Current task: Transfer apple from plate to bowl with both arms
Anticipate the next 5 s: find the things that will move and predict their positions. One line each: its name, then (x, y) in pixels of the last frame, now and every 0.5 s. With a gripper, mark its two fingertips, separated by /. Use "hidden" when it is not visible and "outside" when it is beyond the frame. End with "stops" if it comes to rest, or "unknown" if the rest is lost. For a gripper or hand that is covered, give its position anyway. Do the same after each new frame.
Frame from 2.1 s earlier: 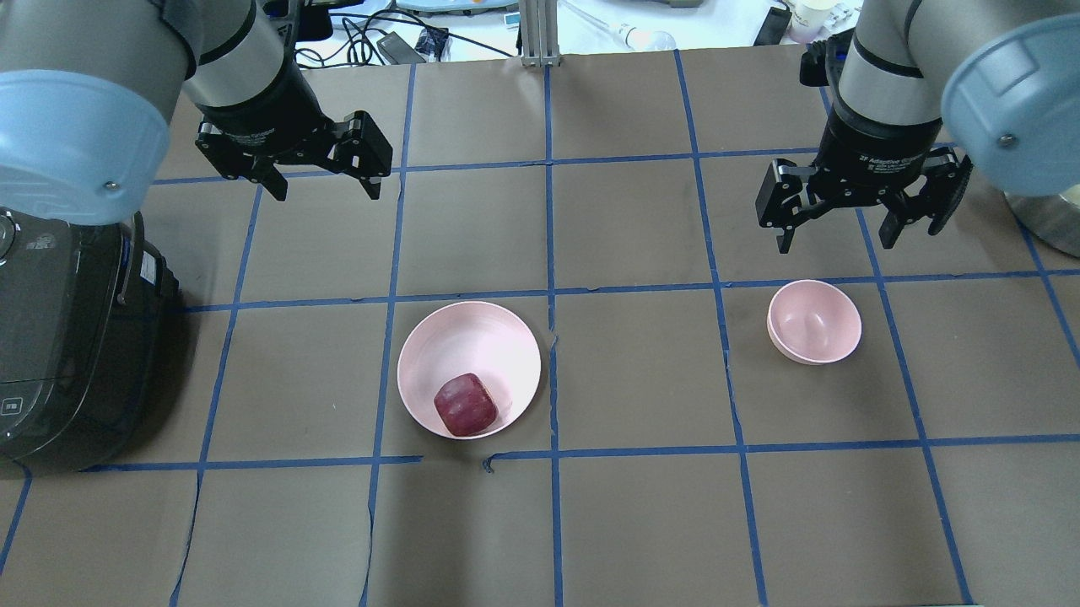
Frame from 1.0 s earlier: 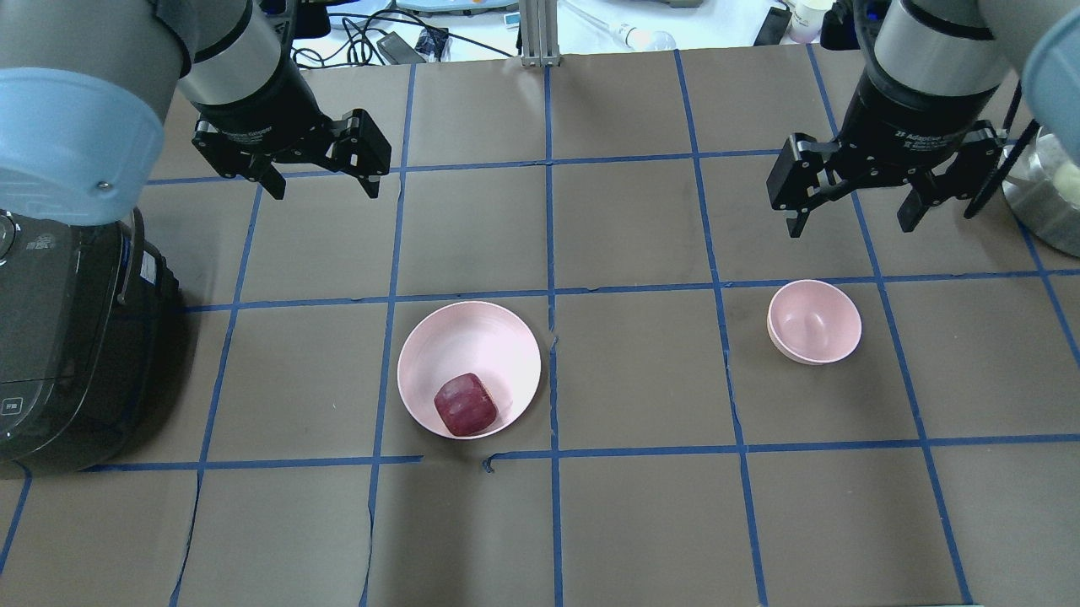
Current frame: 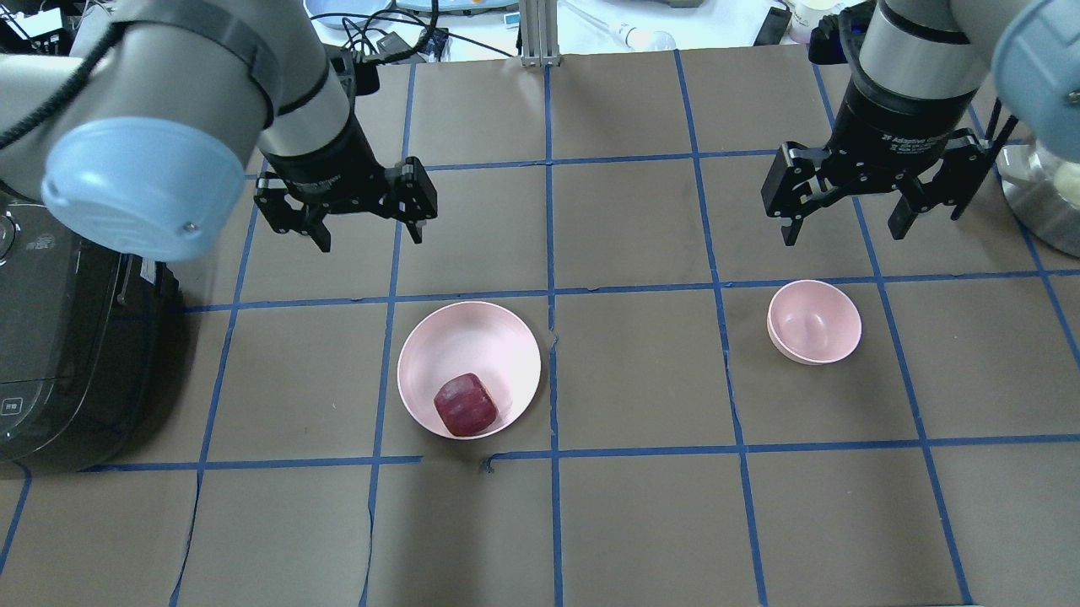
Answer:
red apple: (466, 405) (466, 405) (466, 405) (466, 405) (468, 406) (471, 406) (473, 403) (474, 397) (474, 390) (479, 336) (483, 283)
small pink bowl: (813, 322) (813, 322) (813, 322) (813, 322) (813, 322) (809, 321) (778, 318) (724, 312) (671, 307) (659, 316) (647, 325)
robot's left gripper: (331, 243)/(414, 235) (392, 341)/(468, 323) (427, 410)/(494, 383) (441, 421)/(503, 392) (442, 410)/(502, 380) (437, 408)/(497, 379) (436, 407)/(496, 381) (445, 408)/(492, 388) (449, 382)/(494, 364) (450, 315)/(498, 296) (456, 276)/(505, 254)
robot's right gripper: (793, 241)/(893, 237) (789, 238)/(888, 235) (836, 231)/(925, 229) (846, 248)/(917, 247) (826, 292)/(887, 288) (825, 322)/(857, 321) (843, 317)/(845, 317) (799, 303)/(802, 303) (701, 320)/(704, 320) (681, 334)/(683, 335) (677, 314)/(707, 317)

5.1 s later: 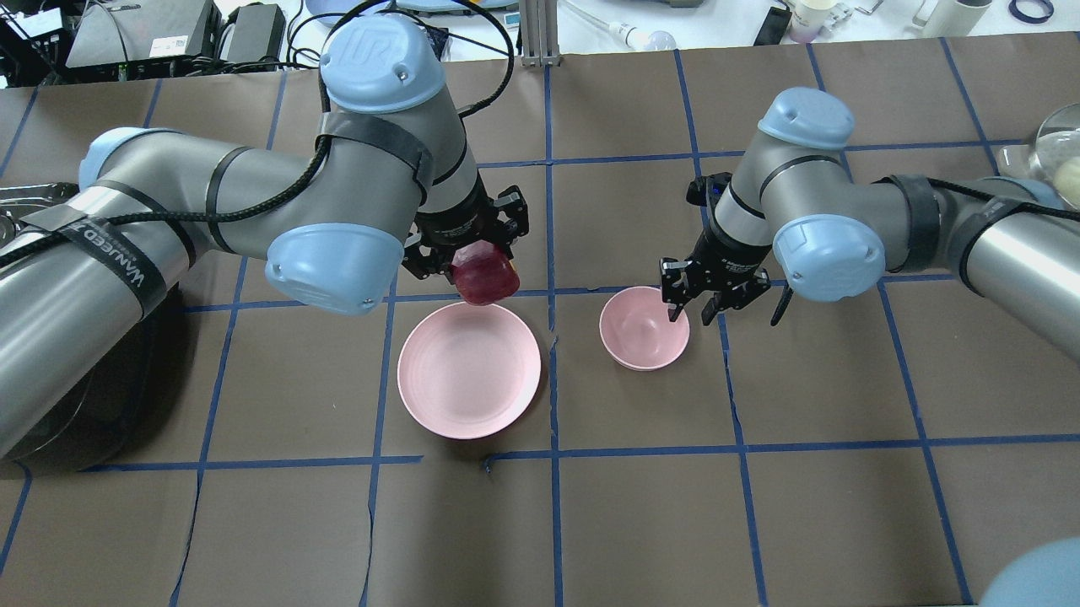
red apple: (484, 273) (552, 293) (613, 302) (643, 312) (647, 320) (653, 321) (646, 326) stops
robot's left gripper: (460, 278)/(509, 254) (530, 304)/(572, 274) (602, 309)/(641, 279) (617, 321)/(656, 293) (616, 328)/(654, 300) (612, 329)/(660, 295) (611, 328)/(663, 290) (608, 312)/(663, 276) (541, 266)/(609, 241) (381, 225)/(457, 210) (284, 205)/(368, 205)
robot's right gripper: (681, 304)/(719, 307) (749, 251)/(816, 260) (796, 219)/(872, 228) (804, 209)/(882, 217) (807, 205)/(885, 214) (811, 200)/(890, 208) (823, 185)/(906, 193) (808, 179)/(898, 189) (767, 183)/(859, 193) (749, 181)/(841, 192) (749, 179)/(842, 190)

